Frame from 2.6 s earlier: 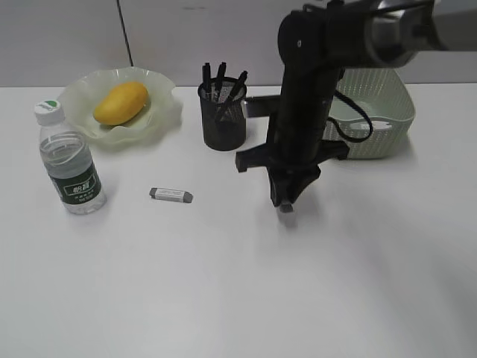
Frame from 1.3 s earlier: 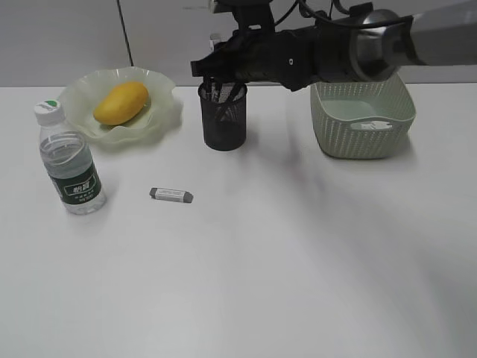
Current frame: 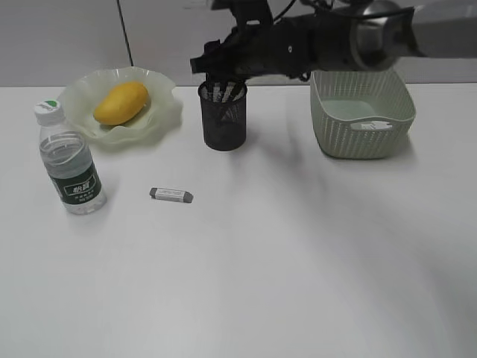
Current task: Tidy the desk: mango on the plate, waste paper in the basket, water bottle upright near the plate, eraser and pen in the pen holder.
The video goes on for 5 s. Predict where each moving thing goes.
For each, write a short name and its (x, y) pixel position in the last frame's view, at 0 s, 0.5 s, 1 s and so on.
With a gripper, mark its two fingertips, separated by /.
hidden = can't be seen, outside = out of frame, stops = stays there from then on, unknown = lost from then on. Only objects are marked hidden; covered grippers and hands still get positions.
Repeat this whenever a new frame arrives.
robot's right gripper: (207, 64)/(232, 59) (229, 42)/(258, 39) (357, 54)/(388, 54) (450, 81)/outside outside outside stops

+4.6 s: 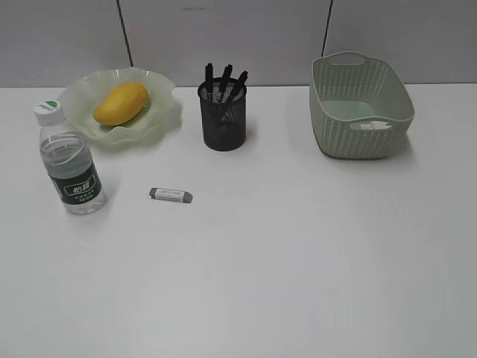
robot's left gripper: outside outside outside outside outside (120, 45)/(123, 77) (150, 128)/(151, 151) (155, 172)/(151, 194) (172, 185)/(169, 200) (173, 192)/(170, 203) (173, 193)/(171, 200)

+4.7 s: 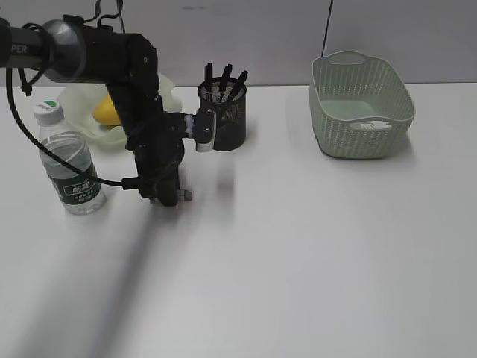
grey and white eraser: (171, 196) (172, 192) (175, 182) (183, 181) (201, 151) (234, 81) (230, 42) (227, 58) (226, 85) (225, 112) (225, 118)
robot's left gripper: (173, 192)/(171, 203) (172, 194)/(171, 201) (175, 179)/(176, 185) (187, 178)/(192, 183) (196, 154)/(204, 158) (238, 74)/(247, 76) (228, 32)/(237, 33) (223, 55)/(232, 57) (220, 61)/(235, 64) (216, 52)/(235, 57) outside

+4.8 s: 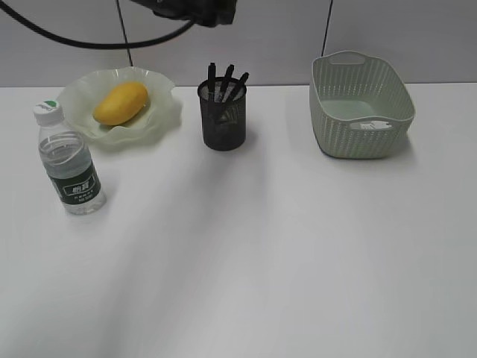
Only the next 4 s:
robot's left gripper: (203, 12)/(230, 18) outside outside outside outside stops

